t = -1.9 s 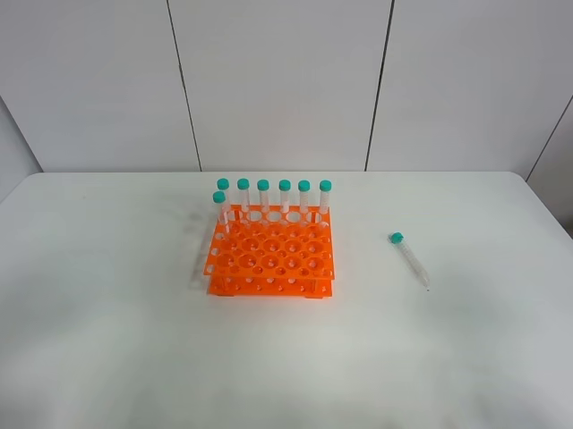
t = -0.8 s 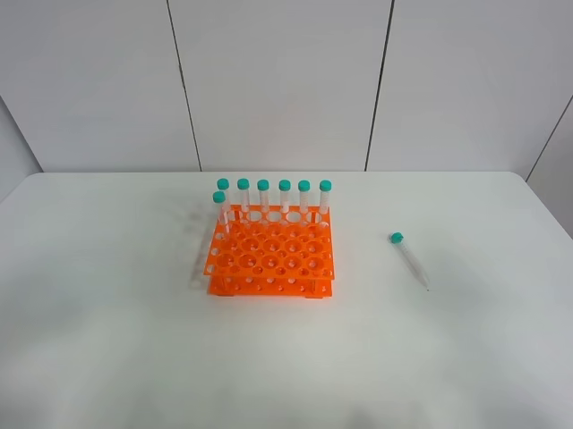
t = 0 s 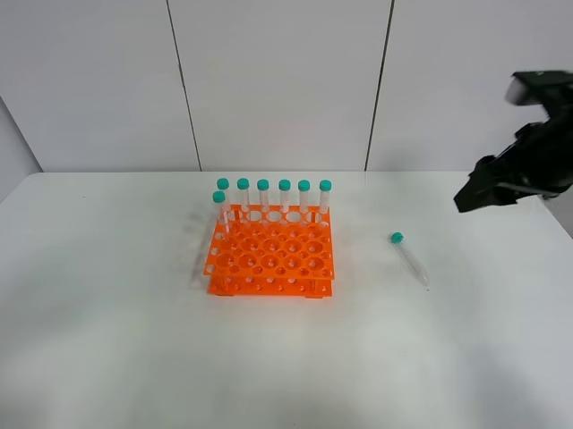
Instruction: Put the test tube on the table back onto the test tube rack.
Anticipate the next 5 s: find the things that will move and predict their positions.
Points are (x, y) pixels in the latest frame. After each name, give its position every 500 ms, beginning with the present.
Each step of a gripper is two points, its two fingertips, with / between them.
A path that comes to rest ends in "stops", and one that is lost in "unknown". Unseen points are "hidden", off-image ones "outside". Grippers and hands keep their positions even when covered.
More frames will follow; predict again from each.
clear test tube with teal cap: (410, 258) (410, 258) (410, 258) (410, 258) (410, 259) (414, 219) (418, 178) (414, 177) (408, 190) (414, 207) (421, 202)
right gripper: (459, 211)/(457, 199) (415, 262)/(448, 255) (405, 277)/(436, 270) (403, 275)/(430, 269) (413, 276)/(424, 273) (418, 237)/(429, 233) (422, 198)/(434, 194) (412, 206)/(427, 197) (397, 229)/(417, 214) (397, 250)/(420, 233) (400, 246)/(425, 230)

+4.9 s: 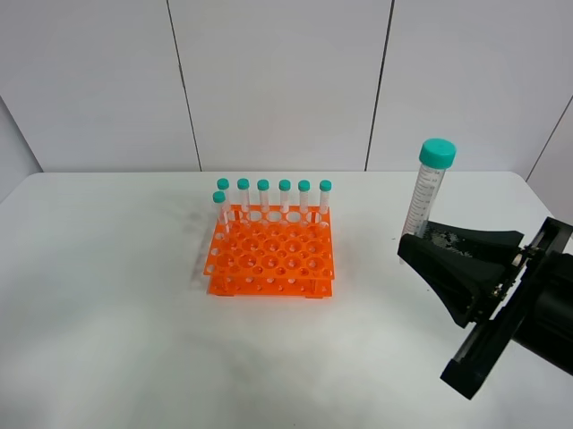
clear test tube with teal cap: (423, 199) (415, 215) (412, 220) (410, 224) (409, 224) (410, 220) (411, 212) (413, 205) (404, 194) (388, 183) (375, 174)
left gripper: outside outside outside (151, 189)/(190, 301) (369, 164)/(451, 232) (448, 168)/(534, 183) (438, 155)/(502, 169) (428, 142)/(471, 156) (413, 129)/(447, 143) (395, 118)/(426, 130) (379, 110)/(409, 120)
right gripper: (400, 244)/(426, 228) (397, 259)/(420, 242) (396, 264)/(418, 247) (395, 267)/(417, 250) (395, 266)/(417, 250) (396, 263)/(418, 246) (397, 257)/(419, 240) (398, 251)/(420, 234) (390, 263)/(429, 229) (385, 281)/(446, 232) (426, 272)/(482, 250)

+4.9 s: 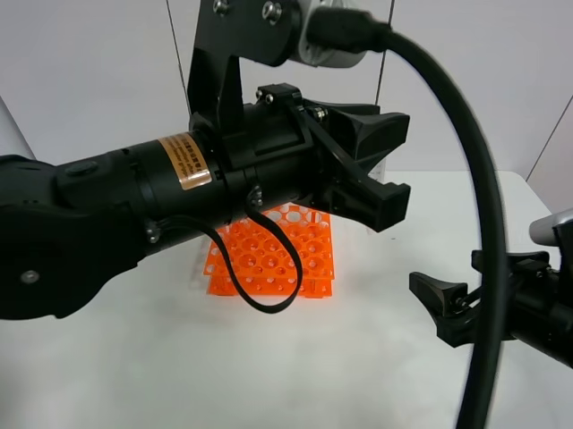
clear test tube with teal cap: (375, 173) (374, 177) (373, 179) (375, 176) (376, 173) (377, 171) (378, 170) (378, 170) (349, 165) (236, 137) (230, 142)
left gripper: (380, 109)/(409, 119) (379, 113)/(409, 124) (379, 115)/(409, 127) (383, 112)/(412, 124) (387, 108)/(415, 122) (388, 105)/(418, 119) (389, 103)/(419, 117) (389, 103)/(419, 117) (359, 106)/(385, 119) (233, 85)/(253, 89) (223, 97)/(240, 99)
right gripper: (410, 280)/(473, 258) (476, 249)/(511, 222) (539, 241)/(548, 204) outside outside outside outside outside outside outside outside

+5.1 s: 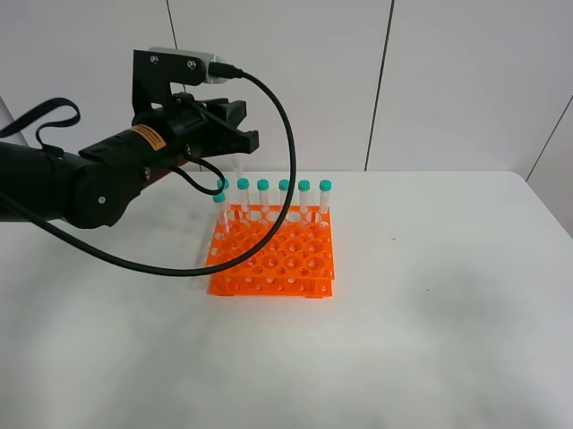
clear test tube with teal cap: (236, 146) (240, 170) (243, 189) (243, 201) (242, 205) (238, 201) (237, 199) (239, 201) (241, 202) (239, 216) (239, 220)
left gripper: (228, 102)/(245, 105) (233, 131)/(248, 133) (236, 155)/(250, 157) (237, 168)/(251, 171) (235, 174)/(250, 176) (231, 170)/(246, 172) (229, 168)/(245, 171) (233, 170)/(248, 172) (235, 171)/(250, 174) (232, 189)/(247, 190) (232, 192)/(248, 194)

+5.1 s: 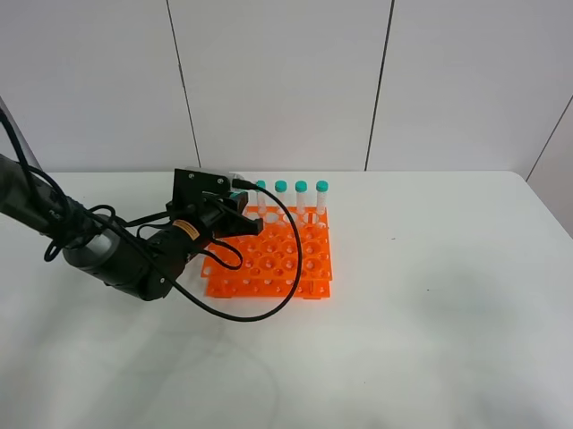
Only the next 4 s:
left gripper: (232, 192)/(248, 195) (233, 193)/(249, 196) (229, 186)/(253, 190) (220, 162)/(246, 166) (152, 168)/(180, 178) (69, 183)/(100, 200) (0, 236)/(14, 255) outside outside

